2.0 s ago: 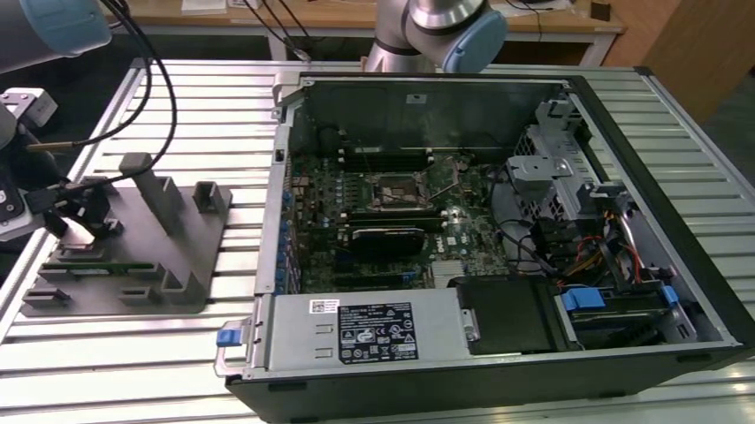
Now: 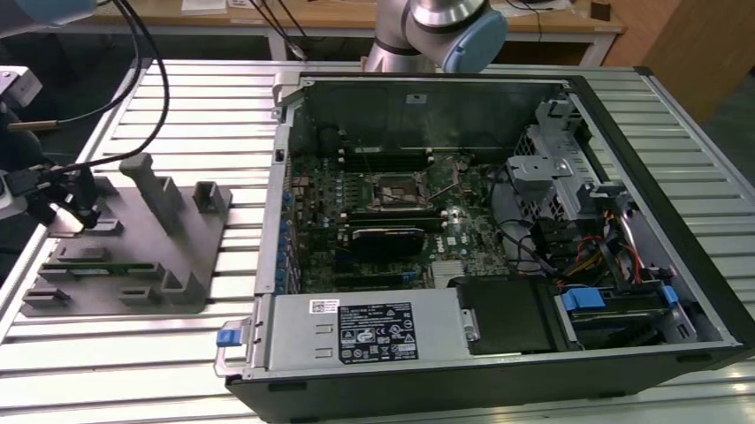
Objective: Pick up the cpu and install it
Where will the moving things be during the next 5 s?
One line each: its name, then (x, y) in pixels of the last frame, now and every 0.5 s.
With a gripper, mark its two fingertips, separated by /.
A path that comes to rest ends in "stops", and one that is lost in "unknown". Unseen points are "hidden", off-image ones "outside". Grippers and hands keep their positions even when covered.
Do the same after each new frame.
silver square CPU: (66, 224) (63, 220) (59, 218) (56, 214) (52, 211) (49, 208) (44, 203) (41, 200) (38, 196) (34, 193) (30, 189)
gripper: (92, 221)/(57, 220) (89, 218)/(54, 217) (87, 215)/(52, 214) (84, 211)/(48, 211) (81, 208)/(45, 207) (77, 204)/(41, 204) (75, 201)/(38, 200) (72, 197)/(34, 197) (68, 194)/(31, 193) (66, 191)/(28, 190) (63, 187)/(25, 187)

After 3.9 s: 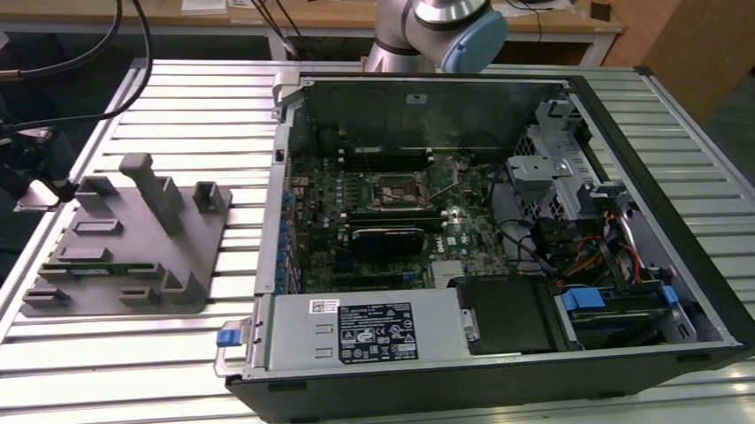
silver square CPU: (39, 197) (35, 193) (31, 190) (28, 187) (24, 183) (21, 180) (18, 177) (15, 174) (12, 171) (9, 167) (6, 163)
gripper: (69, 195)/(32, 194) (66, 191)/(29, 191) (64, 188)/(25, 187) (61, 185)/(22, 184) (58, 182)/(19, 181) (55, 179)/(16, 178) (53, 175)/(13, 175) (50, 173)/(10, 172) (47, 170)/(7, 169) (45, 166)/(4, 166) (42, 163)/(1, 162)

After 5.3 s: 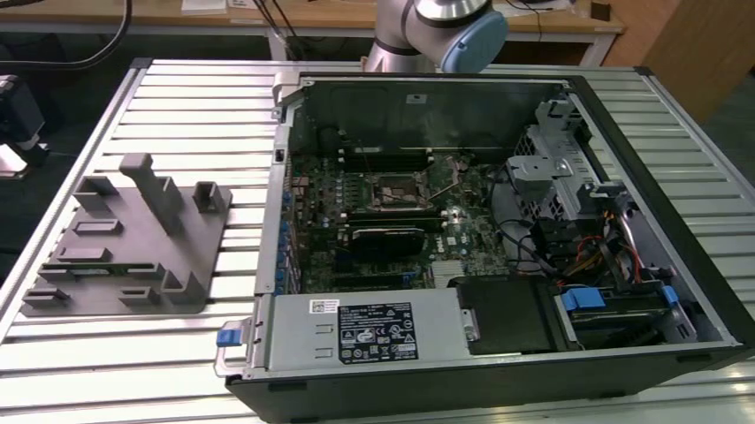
silver square CPU: (5, 161) (2, 157) (1, 154) (0, 150) (0, 147) hidden hidden hidden hidden hidden hidden
gripper: (40, 161)/outside (36, 157)/outside (33, 154)/outside (30, 150)/outside (26, 145)/outside (22, 141)/outside (18, 136)/outside (14, 132)/outside (11, 128)/outside (7, 124)/outside (3, 119)/outside

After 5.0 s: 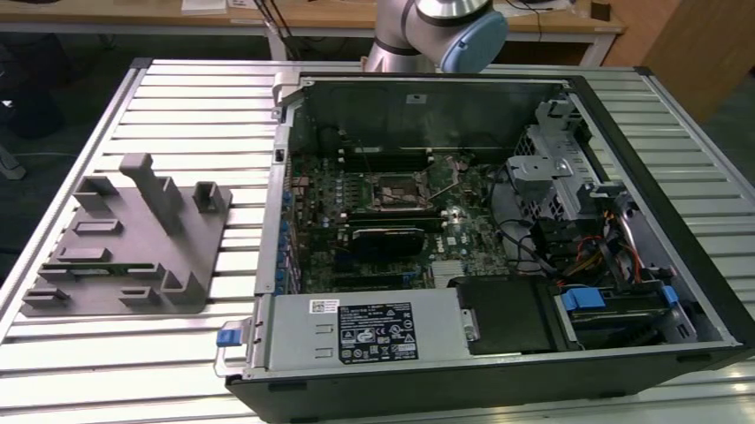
gripper: (3, 119)/outside (0, 116)/outside (0, 116)/outside (3, 116)/outside (8, 116)/outside (12, 116)/outside (16, 115)/outside (20, 115)/outside (24, 115)/outside (28, 115)/outside (32, 115)/outside

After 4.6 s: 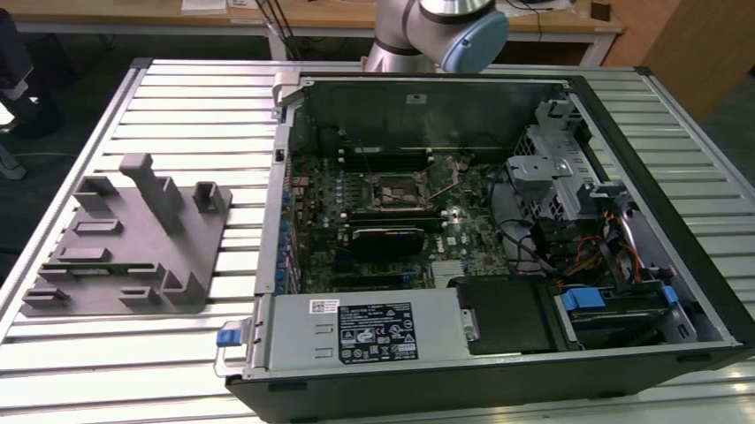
silver square CPU: (0, 115) (2, 115) (4, 115) (6, 115) (9, 114) (12, 114) (18, 114) (25, 114) (29, 114) (34, 114) (41, 113)
gripper: (29, 115)/outside (33, 115)/outside (37, 115)/outside (40, 115)/outside (44, 115)/outside (48, 114)/(2, 114) (56, 114)/(10, 113) (61, 114)/(15, 113) (66, 114)/(20, 113) (71, 114)/(25, 113) (77, 113)/(31, 112)

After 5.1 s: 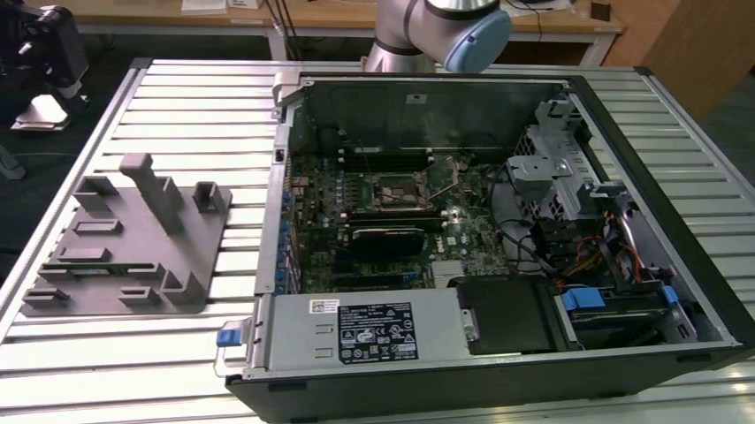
silver square CPU: (43, 113) (48, 113) (54, 113) (61, 113) (67, 112) (73, 112) (78, 111) (83, 111) (88, 111) (93, 110) (98, 110)
gripper: (78, 113)/(32, 112) (84, 113)/(39, 112) (90, 113)/(45, 112) (96, 113)/(51, 112) (102, 112)/(56, 111) (107, 112)/(62, 111) (111, 112)/(66, 111) (116, 111)/(71, 111) (121, 111)/(76, 110) (126, 111)/(81, 110) (132, 111)/(87, 110)

